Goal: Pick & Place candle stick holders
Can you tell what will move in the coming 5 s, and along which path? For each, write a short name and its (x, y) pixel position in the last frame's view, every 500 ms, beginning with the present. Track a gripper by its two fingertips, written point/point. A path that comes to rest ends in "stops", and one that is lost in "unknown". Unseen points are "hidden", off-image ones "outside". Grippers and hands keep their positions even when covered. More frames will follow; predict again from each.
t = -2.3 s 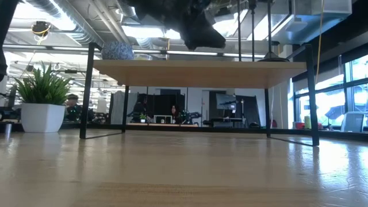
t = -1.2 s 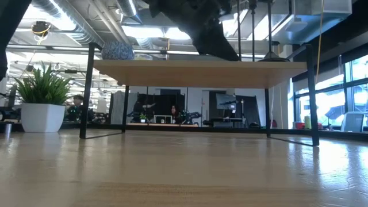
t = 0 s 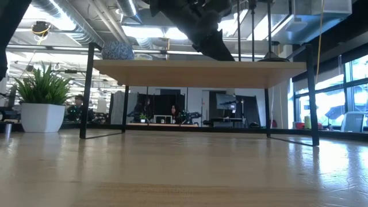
robot's left gripper: (234, 64)/(234, 64) (233, 64)/(233, 64) (236, 68)/(236, 68) (228, 64)/(228, 64) (228, 45)/(228, 45) (233, 34)/(235, 31) (235, 29)/(237, 25) (238, 22)/(240, 18) (240, 16)/(242, 12) stops

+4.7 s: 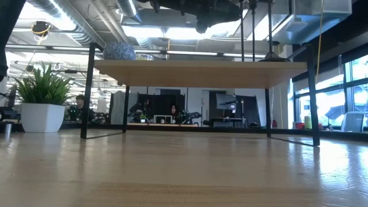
robot's left gripper: (240, 16)/(242, 12) (241, 12)/(243, 8) (242, 10)/(243, 6) (242, 10)/(242, 9) (238, 22)/(238, 22) (212, 12)/(212, 11) (209, 11)/(209, 10) (210, 9)/(210, 8) (222, 1)/(222, 1) (238, 18)/(240, 13) (244, 13)/(247, 6)

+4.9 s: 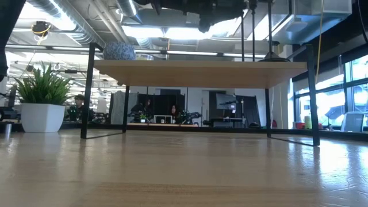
robot's left gripper: (243, 12)/(246, 5) (245, 21)/(249, 15) (246, 23)/(247, 22) (245, 24)/(245, 23) (240, 24)/(241, 23) (240, 25)/(241, 23) (240, 26)/(243, 20) (240, 26)/(243, 19) (241, 25)/(243, 19) stops

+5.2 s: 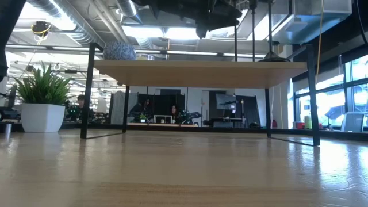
robot's left gripper: (239, 22)/(241, 15) (219, 24)/(221, 17) (187, 1)/outside outside outside outside outside outside outside outside outside
robot's right gripper: outside outside outside outside outside outside (343, 64)/(343, 64) (341, 63)/(341, 63) (322, 62)/(322, 62) (309, 65)/(309, 65) (306, 68)/(306, 68)

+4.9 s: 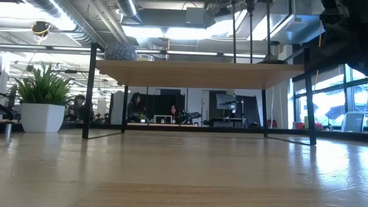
robot's right gripper: (307, 68)/(307, 68) (306, 61)/(306, 61) outside outside outside outside outside outside outside (317, 30)/(317, 30) (298, 65)/(298, 65)

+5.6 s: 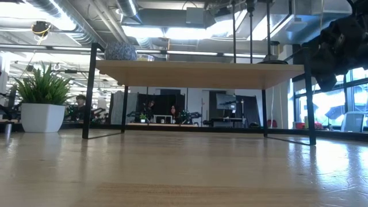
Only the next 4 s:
robot's left gripper: outside outside outside outside outside outside outside (91, 18)/(91, 18) (91, 37)/(91, 37)
robot's right gripper: (292, 68)/(292, 68) (293, 79)/(293, 79) (293, 82)/(293, 82) stops

